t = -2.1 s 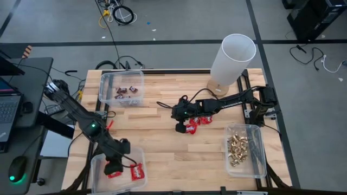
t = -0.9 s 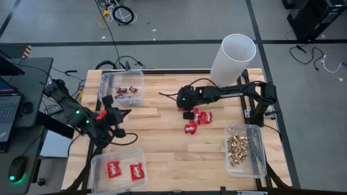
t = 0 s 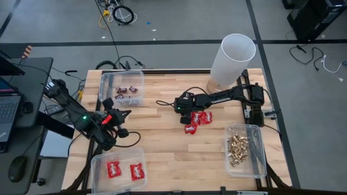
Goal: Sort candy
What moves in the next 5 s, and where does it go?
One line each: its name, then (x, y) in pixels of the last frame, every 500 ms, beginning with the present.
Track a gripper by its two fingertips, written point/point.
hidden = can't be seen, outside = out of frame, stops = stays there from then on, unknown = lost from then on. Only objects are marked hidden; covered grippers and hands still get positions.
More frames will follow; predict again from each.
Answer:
red candy packet: hidden hidden hidden hidden hidden (167, 148) (166, 145) (165, 142) (164, 140) stops
robot's left gripper: (131, 111)/(131, 111) (132, 111)/(132, 112) (134, 112)/(134, 112) (143, 126)/(144, 126) (155, 145)/(155, 145) (157, 141)/(157, 146) (160, 139)/(159, 146) (160, 138)/(159, 145) (160, 138)/(159, 145) (161, 136)/(160, 140) (160, 136)/(160, 137)
robot's right gripper: (182, 111)/(183, 107) (183, 110)/(183, 108) (181, 109)/(181, 109) (169, 133)/(169, 133) (172, 151)/(172, 150) (171, 150)/(171, 150) (169, 144)/(169, 144) (168, 141)/(168, 141) (167, 138)/(167, 138) (166, 137)/(166, 137) (167, 136)/(166, 135)

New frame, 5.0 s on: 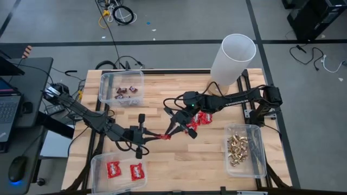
red candy packet: (164, 137) (149, 147) (131, 161) (126, 165) (121, 169) (121, 167) (121, 165) (130, 173) (128, 175) stops
robot's left gripper: (160, 136)/(160, 137) (146, 146)/(146, 147) (126, 161)/(126, 162) (122, 166)/(122, 166) (120, 166)/(120, 167) (120, 164)/(121, 165) (120, 163)/(121, 164) (120, 162)/(121, 165) (118, 170)/(118, 173) (125, 176)/(123, 179) (142, 160)/(140, 164)
robot's right gripper: (167, 136)/(166, 135) (168, 133)/(166, 130) (169, 134)/(167, 132) (169, 134)/(167, 132) (170, 136)/(168, 134) (170, 136)/(168, 134) (170, 136)/(168, 134) (170, 136)/(168, 134) (169, 136)/(167, 133) (173, 119)/(173, 116) (191, 123)/(190, 120)

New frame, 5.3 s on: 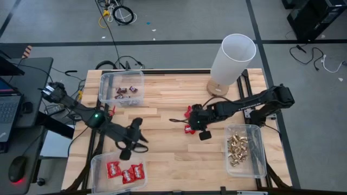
red candy packet: (191, 129) (191, 129) (191, 129) (191, 129) (190, 128) (188, 129) (179, 130) (177, 130) (176, 130) stops
robot's left gripper: (148, 144)/(146, 148) (152, 121)/(152, 126) (152, 109)/(153, 114) (152, 108)/(153, 113) (152, 109)/(153, 113) (155, 117)/(156, 121) (166, 127)/(165, 132) (170, 128)/(169, 132) (172, 124)/(172, 129) (173, 128)/(172, 133) (172, 127)/(172, 127)
robot's right gripper: (193, 127)/(193, 124) (192, 130)/(191, 127) (195, 133)/(194, 129) (193, 133)/(193, 129) (192, 132)/(192, 129) (190, 131)/(190, 131) (181, 133)/(181, 133) (179, 133)/(179, 133) (179, 132)/(179, 132) (178, 128)/(178, 128) (178, 128)/(178, 127)

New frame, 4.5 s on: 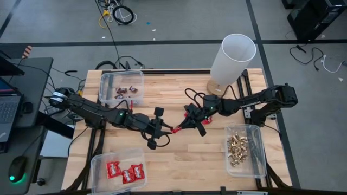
red candy packet: (176, 129) (175, 128) (171, 124) (169, 118) (170, 118) (172, 119) (171, 118) (170, 116) (168, 118) (171, 120) (172, 119)
robot's left gripper: (173, 128)/(172, 133) (172, 127)/(172, 127) (168, 126)/(168, 126) (166, 119)/(166, 119) (167, 119)/(167, 119) (168, 120)/(168, 120) (168, 119)/(168, 119) (165, 115)/(165, 115) (164, 119)/(164, 119) (167, 119)/(167, 119) (168, 120)/(168, 120)
robot's right gripper: (178, 128)/(178, 128) (178, 128)/(178, 127) (177, 124)/(177, 124) (176, 115)/(176, 114) (176, 120)/(177, 115) (176, 120)/(176, 116) (176, 118)/(176, 118) (177, 113)/(177, 113) (176, 119)/(176, 116) (176, 124)/(176, 117) (176, 121)/(176, 117)

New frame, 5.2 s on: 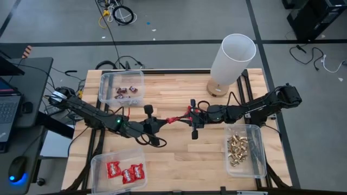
red candy packet: (172, 120) (170, 116) (165, 112) (153, 134) (133, 163) (131, 167) (131, 167) (133, 166) stops
robot's left gripper: (168, 120)/(168, 120) (166, 116)/(166, 116) (160, 113)/(160, 113) (150, 131)/(150, 131) (126, 160)/(126, 160) (124, 167)/(124, 167) (124, 169)/(124, 169) (126, 164)/(127, 167) (130, 165)/(130, 168) (145, 142)/(145, 145) (148, 120)/(148, 123)
robot's right gripper: (176, 120)/(176, 120) (176, 118)/(176, 118) (181, 107)/(181, 107) (183, 104)/(183, 104) (183, 105)/(183, 105) (183, 105)/(183, 105) (183, 105)/(183, 105) (183, 105)/(183, 105) (184, 105)/(184, 105) (192, 108)/(192, 108) (193, 121)/(193, 118)

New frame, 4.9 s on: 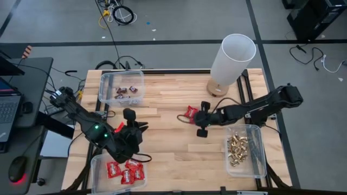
red candy packet: (195, 119) (195, 119) (195, 119) (195, 120) (190, 128) (183, 139) (179, 139) (178, 133) (177, 132) stops
robot's left gripper: (148, 123)/(148, 126) (146, 115)/(146, 118) (145, 113)/(145, 115) (145, 113)/(146, 116) (158, 127)/(157, 129) (167, 130)/(167, 133) (168, 130)/(167, 133) (169, 123)/(168, 128) (169, 120)/(168, 125) (171, 120)/(169, 126) (173, 125)/(171, 131)
robot's right gripper: (193, 120)/(193, 117) (194, 123)/(195, 120) (195, 124)/(195, 121) (194, 123)/(194, 123) (187, 126)/(187, 126) (183, 142)/(183, 142) (182, 140)/(182, 140) (182, 136)/(182, 136) (181, 133)/(181, 133) (182, 132)/(182, 132) (181, 129)/(181, 129)

